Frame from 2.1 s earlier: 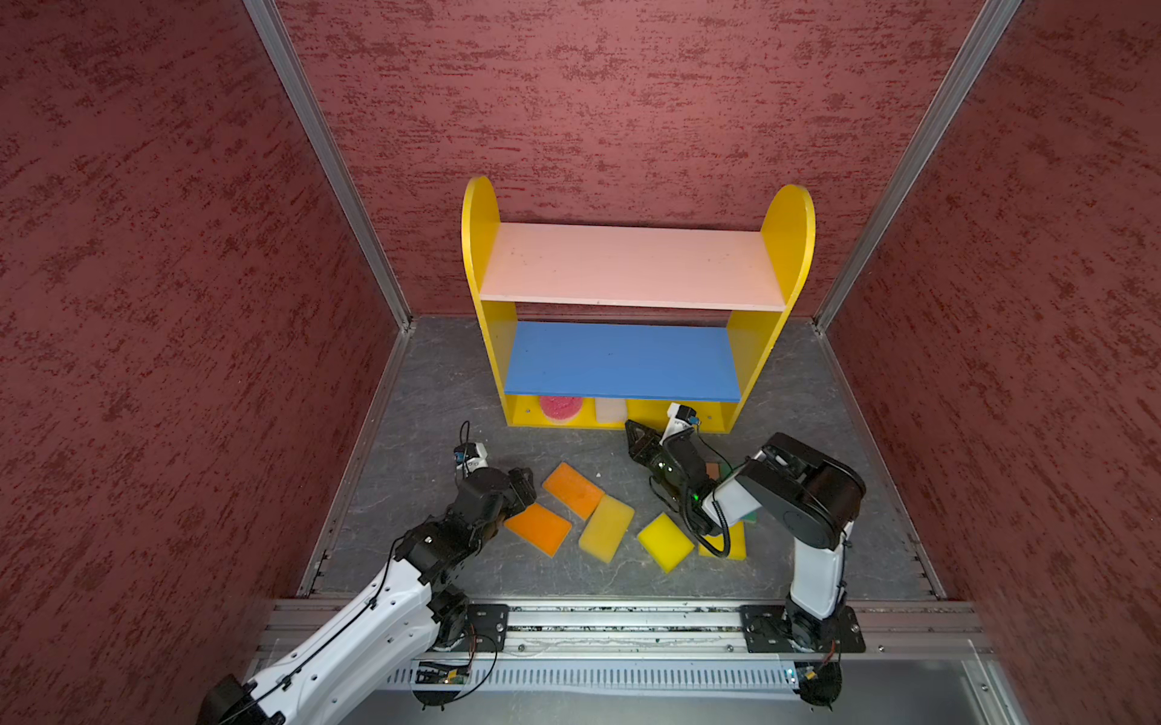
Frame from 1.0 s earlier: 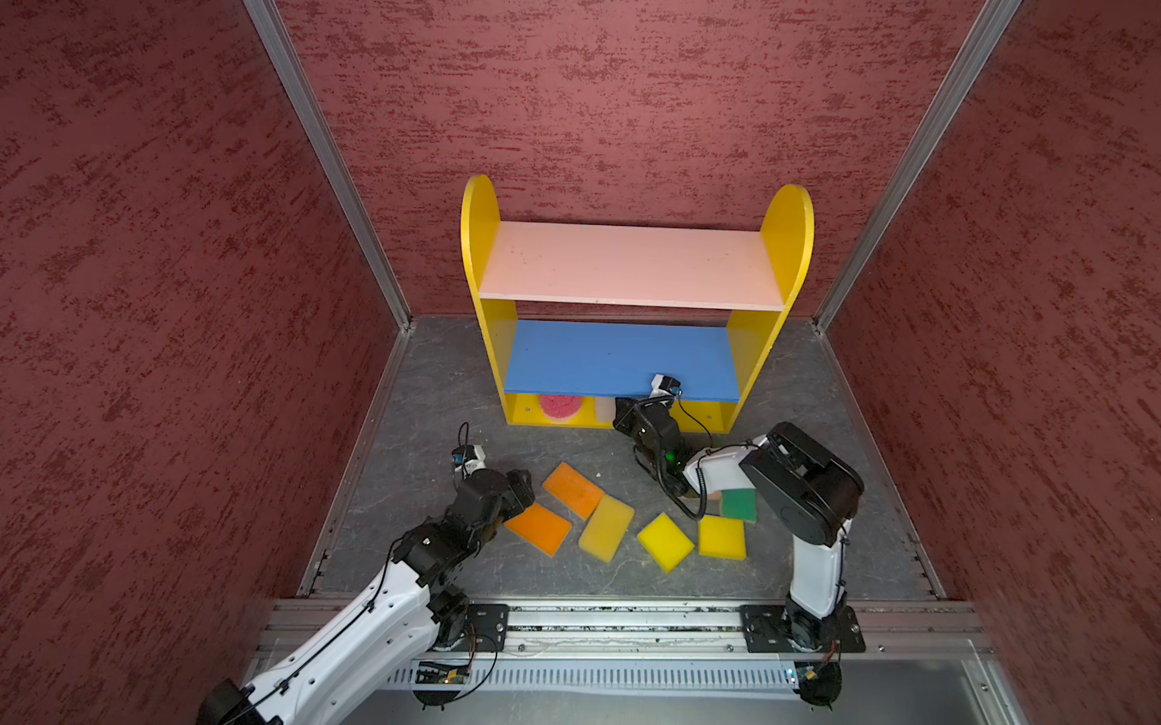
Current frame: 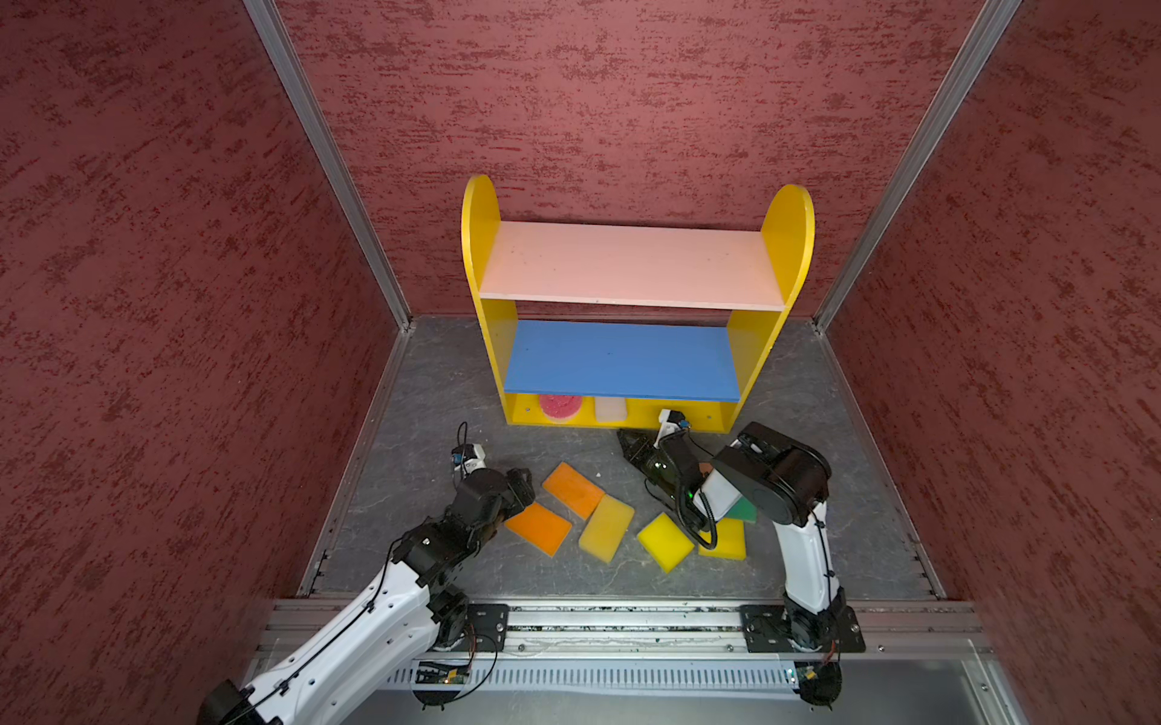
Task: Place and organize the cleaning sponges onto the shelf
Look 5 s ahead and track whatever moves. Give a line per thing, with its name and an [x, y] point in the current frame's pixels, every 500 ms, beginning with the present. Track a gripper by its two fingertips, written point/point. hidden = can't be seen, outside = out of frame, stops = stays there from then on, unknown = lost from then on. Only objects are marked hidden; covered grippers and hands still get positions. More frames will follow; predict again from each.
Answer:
robot's right gripper: [620, 431]/[622, 433] [624, 417]/[626, 419] stops

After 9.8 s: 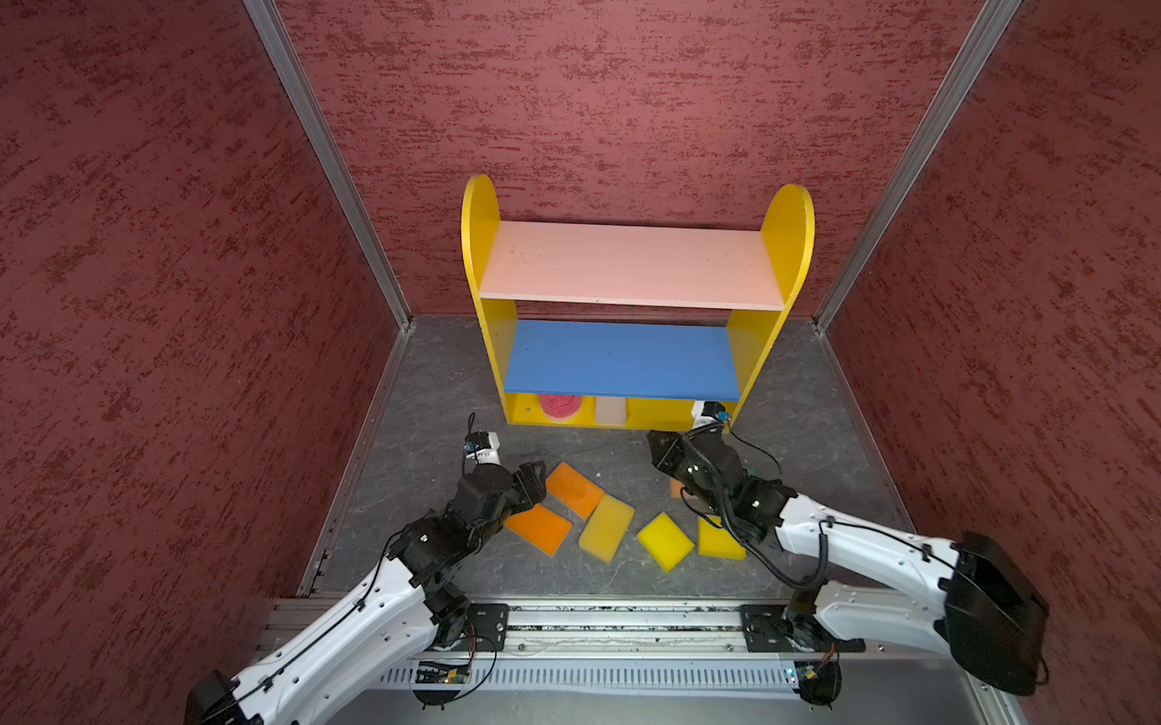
salmon pink sponge: [695, 480] [695, 480] [695, 480] [695, 480] [694, 479] [691, 477] [665, 452] [653, 451] [654, 459] [658, 459] [664, 461]
robot's left gripper: [513, 477]/[544, 466] [566, 453]/[600, 452] [588, 447]/[627, 448] [589, 448]/[628, 448] [593, 446]/[632, 447] [600, 448]/[639, 449] [604, 450]/[640, 450] [604, 451]/[639, 451] [604, 454]/[636, 454] [621, 455]/[642, 455] [640, 465]/[659, 466]
robot's right gripper: [648, 436]/[653, 439] [697, 484]/[713, 495] [688, 480]/[725, 504] [686, 478]/[708, 496] [685, 486]/[703, 502] [707, 484]/[712, 489] [679, 446]/[679, 446] [669, 451]/[674, 453] [668, 462]/[680, 466] [668, 478]/[679, 483] [668, 474]/[681, 481]

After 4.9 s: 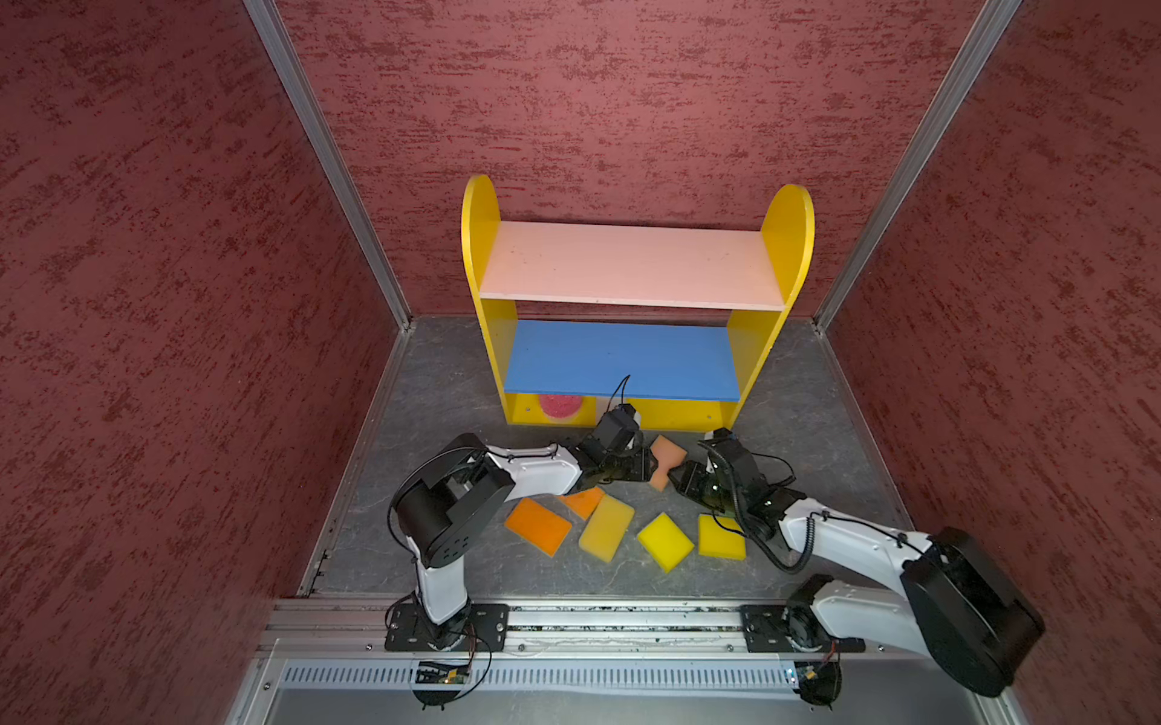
salmon pink sponge: [664, 460] [667, 463] [665, 460] [664, 457] [664, 448] [664, 434] [664, 423] stops
robot's left gripper: [638, 463]/[657, 464] [649, 467]/[666, 468] [628, 452]/[646, 452] [606, 453]/[624, 452] [587, 448]/[606, 446] [579, 451]/[599, 449] stops
robot's right gripper: [668, 473]/[681, 480] [675, 485]/[687, 492] [672, 480]/[677, 483] [683, 464]/[690, 467] [676, 472]/[684, 475] [678, 453]/[678, 453] [676, 437]/[676, 437] [675, 426]/[675, 426] [675, 423]/[683, 424] [681, 438]/[681, 438] [668, 453]/[668, 453]

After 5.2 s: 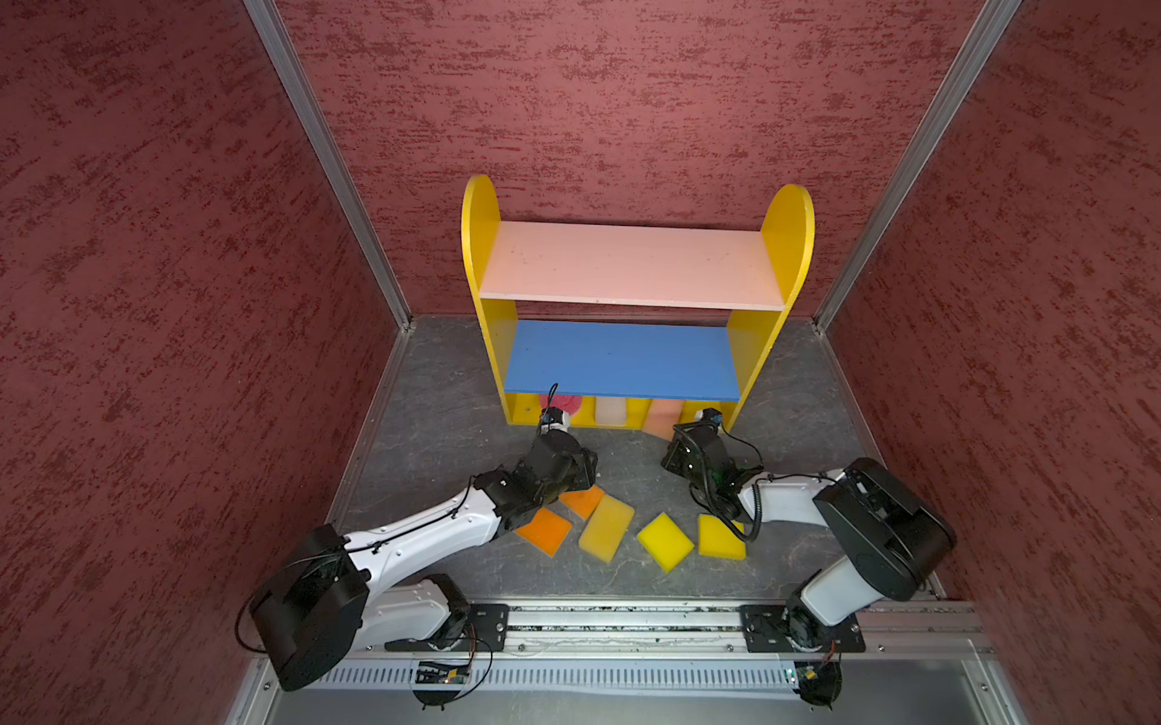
robot's left gripper: [577, 460]/[596, 457] [576, 461]/[596, 458] [576, 461]/[595, 458] [576, 461]/[595, 458] [574, 461]/[594, 458] [572, 460]/[592, 457] [572, 460]/[592, 457] [571, 460]/[591, 457] [551, 462]/[581, 456] [526, 490]/[557, 480] [511, 511]/[540, 496]
robot's right gripper: [670, 447]/[670, 447] [674, 432]/[674, 432] [676, 431]/[676, 431] [678, 432]/[678, 432] [671, 437]/[671, 437] [675, 429]/[675, 429] [679, 424]/[679, 424] [679, 429]/[679, 429] [673, 431]/[677, 434] [605, 489]/[620, 484] [580, 488]/[594, 479]

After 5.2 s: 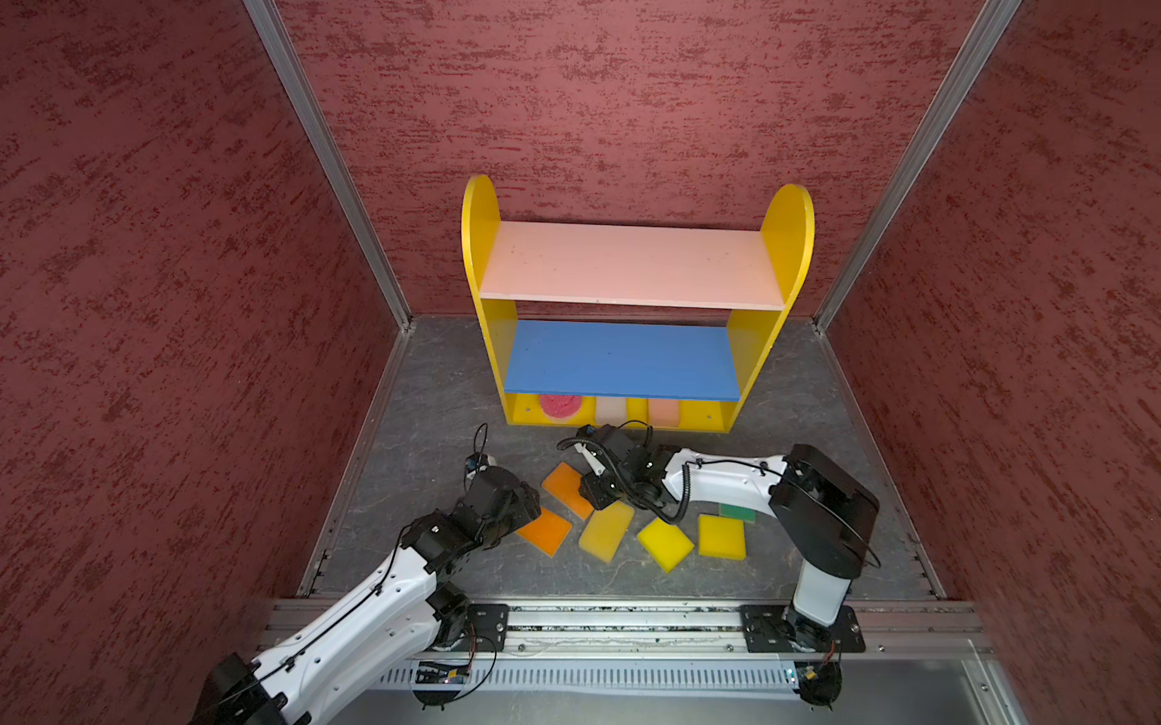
orange sponge: [570, 489] [563, 487] [561, 465] [556, 406] [554, 364] stops
robot's left gripper: [509, 511]/[537, 495] [508, 510]/[536, 494] [510, 490]/[538, 475] [495, 451]/[524, 437] [484, 449]/[515, 432] [484, 452]/[513, 435] [484, 458]/[513, 441] [484, 458]/[513, 441] [487, 459]/[516, 442] stops
robot's right gripper: [580, 493]/[593, 485] [579, 489]/[589, 484] [580, 477]/[580, 477] [573, 405]/[573, 405] [571, 364]/[571, 364] [572, 366]/[572, 366] stops

